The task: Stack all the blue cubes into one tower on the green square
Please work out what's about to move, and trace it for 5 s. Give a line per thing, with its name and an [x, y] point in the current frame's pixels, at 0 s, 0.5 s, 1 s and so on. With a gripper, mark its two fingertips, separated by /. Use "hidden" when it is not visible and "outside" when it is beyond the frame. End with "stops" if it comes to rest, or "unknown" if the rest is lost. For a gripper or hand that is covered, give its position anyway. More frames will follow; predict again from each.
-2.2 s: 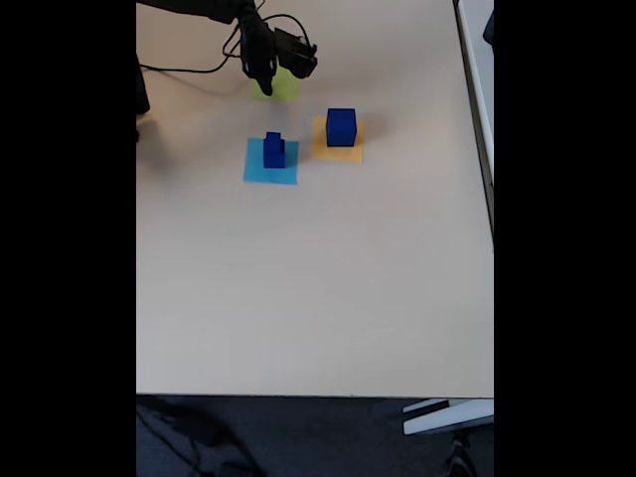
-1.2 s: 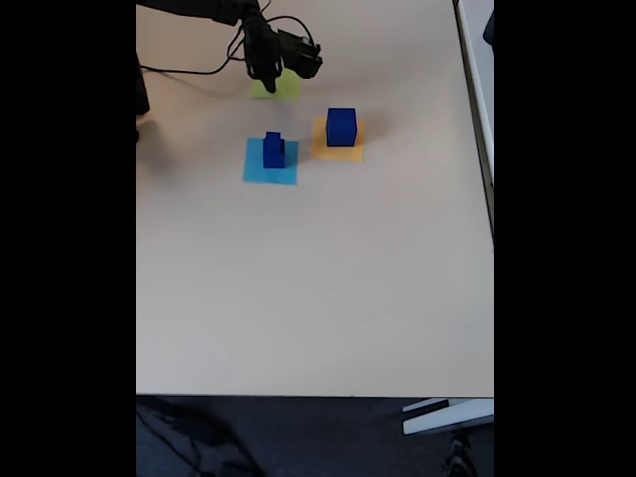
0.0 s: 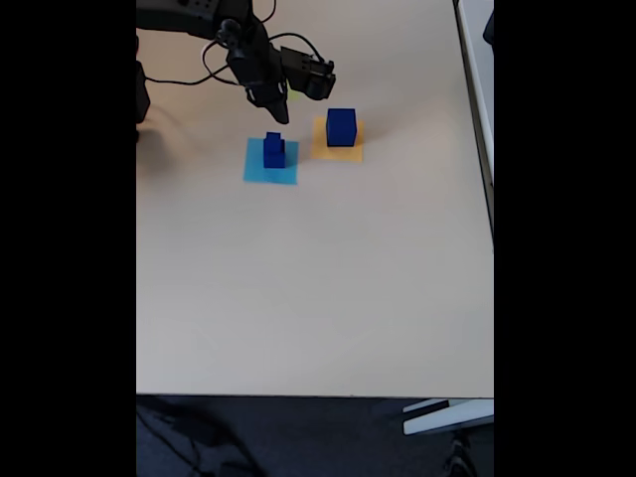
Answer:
gripper: [288, 117]/[288, 119] [279, 120]/[279, 123] [280, 127]/[279, 129] [279, 131]/[279, 133] [277, 132]/[277, 134] [276, 132]/[276, 134] [276, 132]/[276, 136] [276, 132]/[276, 141] [296, 111]/[295, 130] [321, 88]/[321, 116] [334, 101]/[337, 135]

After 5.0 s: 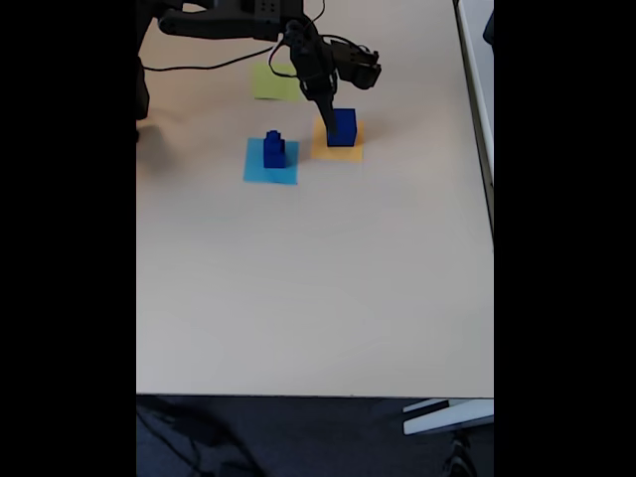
large blue cube: [341, 127] [341, 127] [341, 124] [344, 119] [351, 112] [323, 85] [295, 74] [279, 72] stops
gripper: [334, 101]/[337, 135] [341, 110]/[345, 143] [346, 111]/[348, 129] [344, 114]/[347, 132] [355, 100]/[358, 118] [330, 75]/[332, 93] [301, 59]/[303, 76] [286, 59]/[289, 76] stops

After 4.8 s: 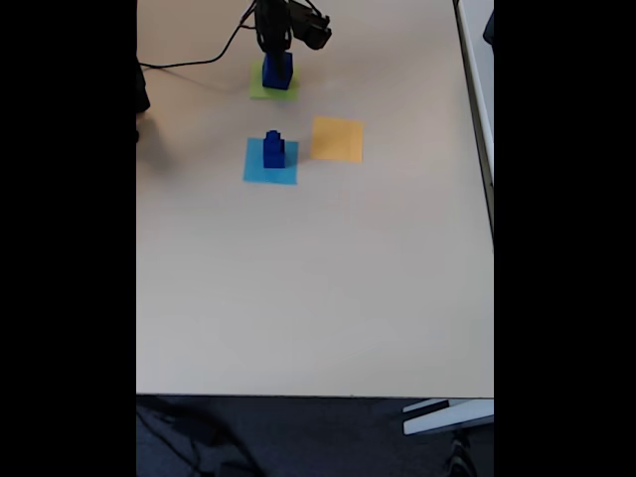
gripper: [284, 60]/[285, 78] [284, 61]/[285, 78] [284, 61]/[283, 88] [297, 53]/[299, 82] [326, 64]/[332, 94] [323, 79]/[327, 105] [306, 95]/[307, 114] [296, 103]/[297, 119] [289, 112]/[289, 129] [282, 117]/[282, 132] [280, 118]/[279, 133]

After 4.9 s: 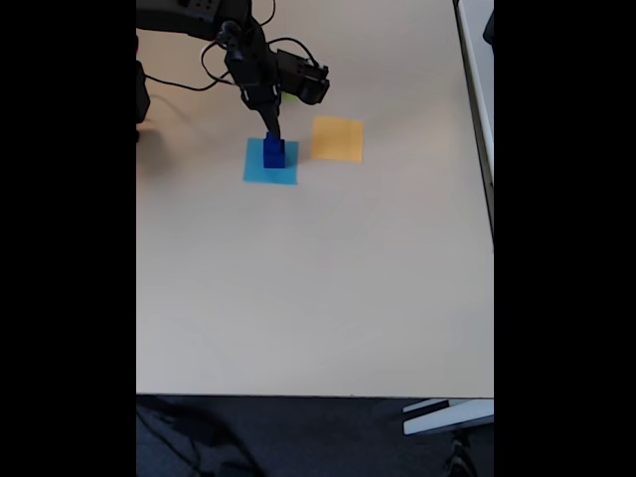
gripper: [280, 118]/[280, 134] [279, 121]/[279, 135] [278, 124]/[278, 139] [277, 128]/[277, 138] [276, 129]/[276, 136] [277, 133]/[277, 139] [277, 132]/[277, 135] [285, 114]/[285, 116] [284, 88]/[284, 90] [280, 72]/[280, 74] [284, 69]/[284, 71]

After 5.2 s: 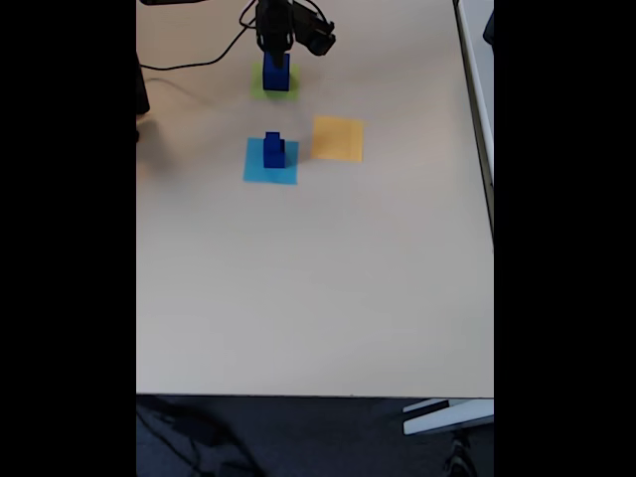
gripper: [283, 65]/[283, 67] [279, 60]/[279, 62] [281, 60]/[281, 62] [282, 60]/[281, 62] [282, 60]/[281, 64] [286, 57]/[285, 70] [305, 65]/[307, 84] [296, 113]/[297, 133] [286, 123]/[286, 142] [278, 132]/[278, 151] [276, 136]/[276, 154]

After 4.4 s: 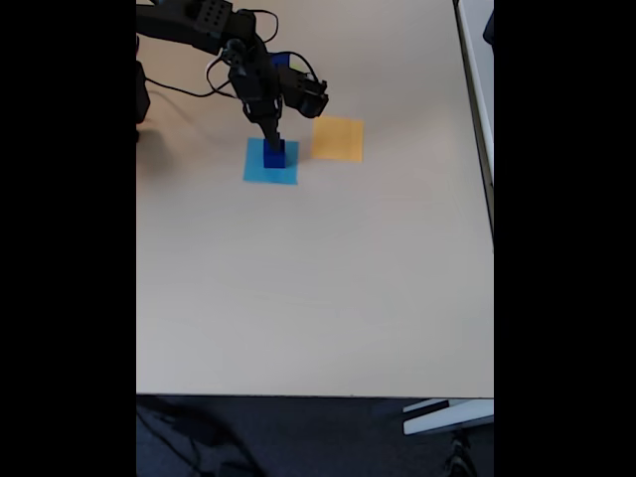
small blue cube: [273, 142] [273, 142] [273, 142] [277, 139] [296, 130] [323, 125] [339, 130] stops
gripper: [279, 128]/[279, 147] [276, 136]/[276, 154] [278, 137]/[277, 149] [277, 137]/[277, 144] [300, 124]/[300, 131] [328, 118]/[329, 125] [346, 120]/[346, 127] [343, 122]/[344, 129] [342, 125]/[343, 132] [342, 128]/[342, 135] [344, 121]/[345, 140]

